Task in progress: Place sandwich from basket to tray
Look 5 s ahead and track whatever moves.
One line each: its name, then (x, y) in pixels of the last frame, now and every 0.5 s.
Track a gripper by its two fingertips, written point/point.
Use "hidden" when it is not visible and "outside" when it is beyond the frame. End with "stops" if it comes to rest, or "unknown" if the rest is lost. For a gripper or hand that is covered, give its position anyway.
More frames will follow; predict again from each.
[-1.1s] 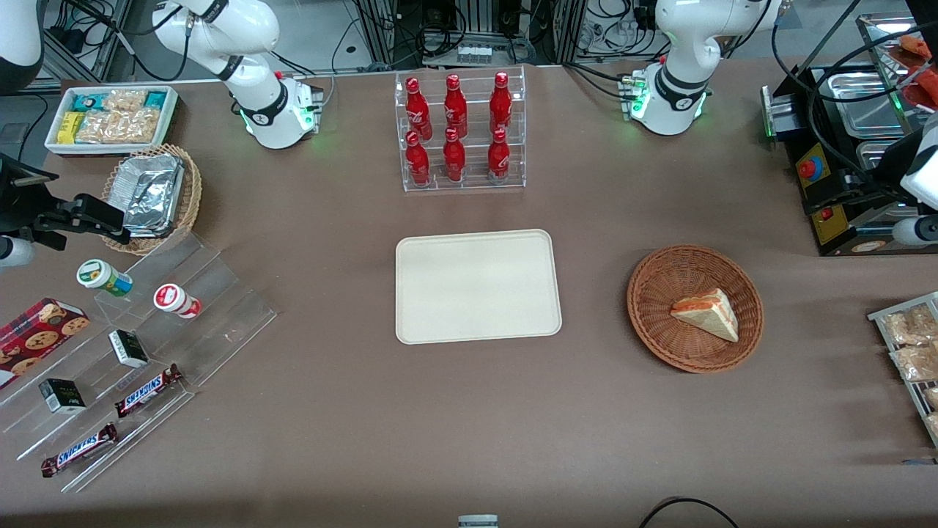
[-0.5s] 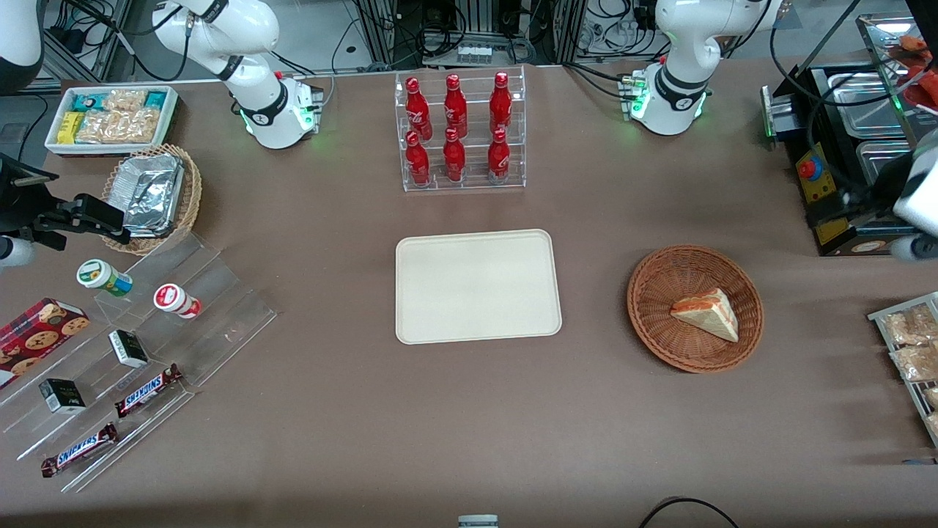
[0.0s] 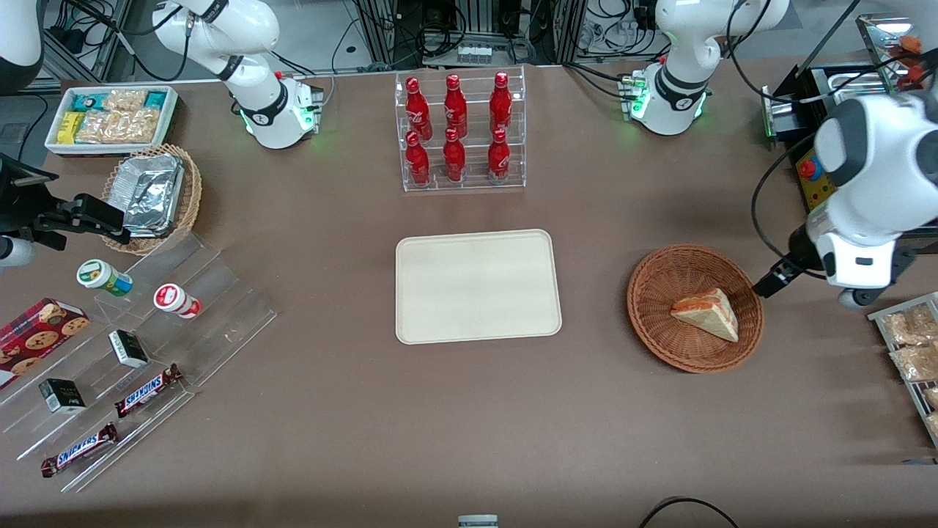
wedge sandwich: (708, 312) (708, 312) (708, 312) (708, 312) (707, 319) (704, 281) (615, 262) (533, 295) (486, 295) (476, 300) (472, 300)
gripper: (758, 290)/(790, 260) (732, 305)/(749, 273) (713, 315)/(728, 283) (708, 325)/(721, 294) (713, 322)/(717, 311) (714, 280)/(718, 275) (617, 253)/(624, 250) (528, 268)/(534, 267) (477, 272)/(484, 272) (468, 280)/(474, 280) (467, 278)/(473, 278)

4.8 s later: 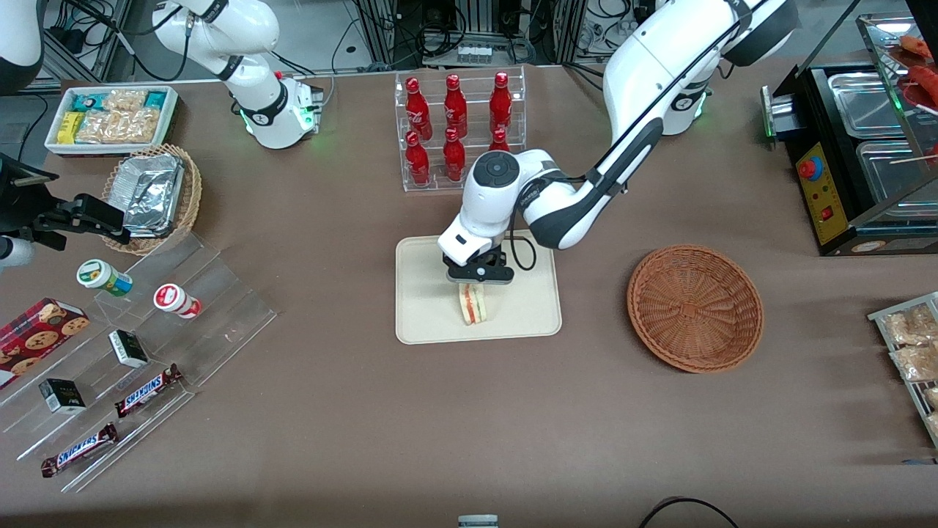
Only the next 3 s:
gripper: (466, 278)/(472, 278) (467, 282)/(490, 282) (488, 278)/(533, 267) (604, 267)/(652, 241) (691, 230)/(748, 211) (795, 181)/(861, 173) unknown

